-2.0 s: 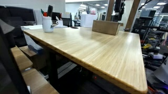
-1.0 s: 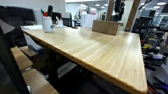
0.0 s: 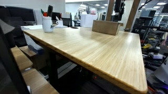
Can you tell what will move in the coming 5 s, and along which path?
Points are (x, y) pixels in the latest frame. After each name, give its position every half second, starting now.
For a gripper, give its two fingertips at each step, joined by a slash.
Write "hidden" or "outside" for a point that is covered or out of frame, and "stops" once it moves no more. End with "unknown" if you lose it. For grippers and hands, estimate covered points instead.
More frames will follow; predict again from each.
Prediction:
gripper: (119, 21)/(116, 20) (119, 21)/(116, 20) (119, 21)/(116, 20) (119, 21)/(116, 20) (119, 21)/(116, 20) (119, 20)/(116, 20) (118, 19)/(115, 19) (117, 18)/(113, 18) (116, 19)/(113, 19) (114, 19)/(114, 20) (114, 22)/(114, 22)

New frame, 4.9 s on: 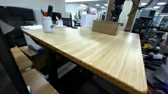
cardboard box: (106, 27) (106, 27) (106, 27) (106, 27) (107, 27) (107, 26) (106, 23) (106, 20) stops
green and blue block: hidden hidden hidden hidden hidden (101, 22) (99, 21) (97, 20) (96, 21) (96, 21) (95, 23)
gripper: (114, 22)/(114, 22) (114, 22)/(114, 22) (114, 23)/(114, 23) (114, 23)/(114, 23) (113, 23)/(113, 23) (113, 23)/(112, 23) (112, 24)/(112, 24) (113, 28)/(113, 28) (113, 31)/(113, 31) (114, 32)/(113, 32) (113, 33)/(112, 34)

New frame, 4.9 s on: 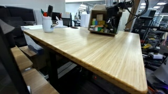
cardboard box: (105, 20) (105, 20) (105, 20) (105, 20) (105, 20) (105, 20) (106, 19) (106, 19) (107, 18) stops
green and blue block: (95, 23) (95, 23) (95, 23) (95, 23) (95, 23) (95, 23) (96, 25) (98, 32) (100, 37) stops
wooden cube: (100, 17) (100, 17) (100, 17) (100, 17) (100, 18) (100, 18) (99, 18) (98, 21) (95, 25) (90, 32) (90, 32)
orange and yellow block: hidden hidden hidden hidden hidden hidden hidden hidden (115, 27) (119, 34) (123, 38)
yellow block: (101, 23) (101, 23) (102, 23) (102, 23) (102, 23) (101, 23) (101, 24) (99, 26) (98, 29) (98, 33) (98, 33)
gripper: (113, 33)/(113, 33) (112, 34)/(111, 34) (111, 33)/(111, 33) (111, 33)/(111, 33) (111, 33)/(111, 33) (110, 31)/(110, 31) (110, 30)/(110, 30) (110, 30)/(110, 30) (110, 29)/(110, 30) (110, 29)/(110, 29) (111, 26)/(111, 26)

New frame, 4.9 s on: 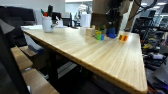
cardboard box: (108, 18) (108, 18) (108, 18) (108, 18) (108, 18) (108, 18) (108, 18) (108, 20) (108, 24) stops
gripper: (111, 27)/(111, 27) (114, 18)/(112, 17) (123, 1)/outside outside outside outside outside outside outside (122, 9)/(119, 7) (116, 15)/(116, 15)

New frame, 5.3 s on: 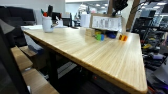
gripper: (113, 16)/(113, 16) (112, 16)/(112, 16) (109, 18)/(109, 18) (107, 21)/(107, 21) (107, 23)/(107, 23) (106, 24)/(106, 24) (104, 16)/(104, 16) (106, 10)/(106, 10) (106, 13)/(106, 13) (107, 14)/(107, 14) (109, 17)/(109, 17)

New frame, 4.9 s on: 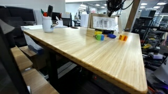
gripper: (109, 17)/(109, 17) (109, 17)/(109, 17) (112, 16)/(109, 16) (116, 15)/(109, 14) (125, 16)/(115, 13) (130, 21)/(120, 17) (129, 20)/(121, 16) (125, 18)/(117, 15) (120, 15)/(112, 14) (115, 16)/(108, 15) (114, 16)/(109, 16)

